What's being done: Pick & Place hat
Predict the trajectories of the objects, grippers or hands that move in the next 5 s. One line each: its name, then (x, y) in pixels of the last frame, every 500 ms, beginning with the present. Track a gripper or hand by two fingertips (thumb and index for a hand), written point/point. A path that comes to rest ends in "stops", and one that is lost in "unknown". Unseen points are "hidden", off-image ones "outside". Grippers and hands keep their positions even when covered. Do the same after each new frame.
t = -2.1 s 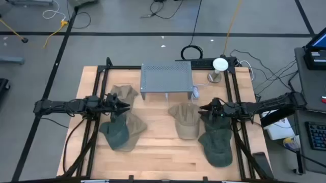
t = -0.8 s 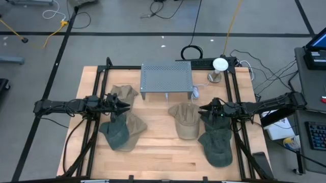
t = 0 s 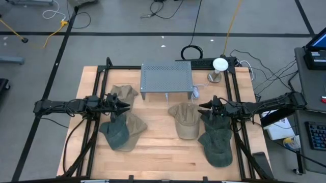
robot's right gripper: (199, 110)/(200, 106) (200, 114)/(201, 109) (209, 117)/(211, 112) (216, 126)/(216, 120) (220, 132)/(217, 125) (216, 134)/(214, 127) (216, 134)/(215, 128) (215, 133)/(214, 130) (214, 133)/(214, 132) (218, 140)/(218, 138) (226, 139)/(226, 137)

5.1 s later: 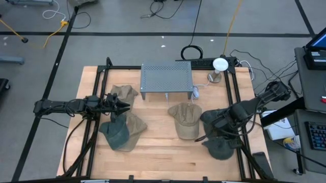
dark green cap: (219, 143) (212, 135) (200, 119) (185, 98) (187, 85) (192, 77) (187, 77) (183, 78) (179, 78) (178, 76) (176, 75)
human hand: outside outside outside outside outside outside outside outside (178, 182)/(172, 179) (179, 182)/(172, 175) (180, 182)/(173, 171)
robot's right gripper: (227, 138)/(227, 136) (223, 131)/(223, 130) (210, 119)/(209, 118) (193, 94)/(193, 93) (195, 74)/(194, 72) (193, 62)/(192, 61) (180, 62)/(179, 61) (175, 65)/(174, 64) (170, 62)/(169, 61) (168, 60)/(167, 59) (167, 60)/(164, 57)

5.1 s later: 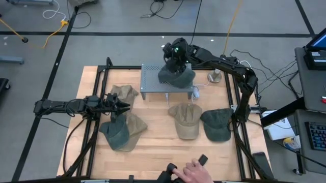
dark green cap: (176, 75) (176, 74) (175, 73) (175, 73) (175, 73) (174, 72) (186, 74) (201, 77) (206, 78) stops
robot's right gripper: (168, 60)/(165, 56) (182, 58)/(185, 53) (195, 69)/(201, 69) (191, 72)/(196, 75) (189, 75)/(194, 77) (190, 71)/(194, 73) (195, 73)/(197, 74) (194, 73)/(198, 74) (202, 81)/(207, 80) (214, 84)/(221, 84) (220, 84)/(226, 84)

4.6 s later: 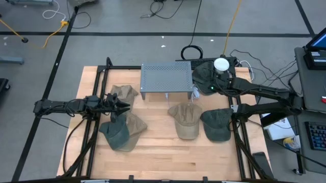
dark green cap: (206, 78) (206, 78) (206, 78) (206, 78) (204, 73) (200, 63) (189, 59) (176, 67) (172, 71) (174, 72) (174, 73)
robot's right gripper: (216, 85)/(223, 85) (218, 84)/(225, 84) (219, 83)/(222, 84) (217, 84)/(217, 84) (216, 78)/(216, 78) (215, 63)/(215, 63) (201, 58)/(201, 58) (184, 69)/(184, 69) (185, 76)/(185, 75) (194, 82)/(193, 77) (202, 82)/(204, 76)

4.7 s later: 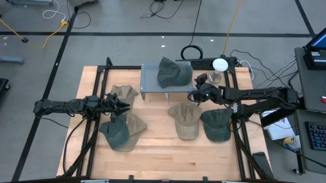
dark green cap: (217, 124) (217, 124) (217, 124) (217, 124) (217, 124) (217, 124) (217, 124) (216, 124) (215, 120) (213, 108) (206, 95)
robot's right gripper: (196, 83)/(195, 78) (204, 87)/(207, 82) (210, 103)/(213, 97) (220, 111)/(222, 105) (220, 108)/(224, 103) (218, 108)/(223, 105) (216, 112)/(221, 109) (216, 111)/(217, 111) (216, 102)/(216, 102) (221, 101)/(221, 100) (212, 93)/(212, 92)

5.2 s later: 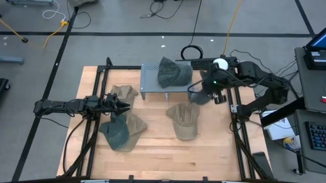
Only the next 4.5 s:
dark green cap: (203, 90) (193, 84) (182, 77) (174, 72) stops
robot's right gripper: (206, 85)/(206, 84) (192, 56)/(192, 55) (180, 58)/(180, 58) (170, 58)/(170, 57) (164, 66)/(164, 64) (164, 67)/(162, 61) (171, 54)/(175, 46) (185, 64)/(191, 56) (185, 83)/(189, 75) (168, 97)/(172, 89)

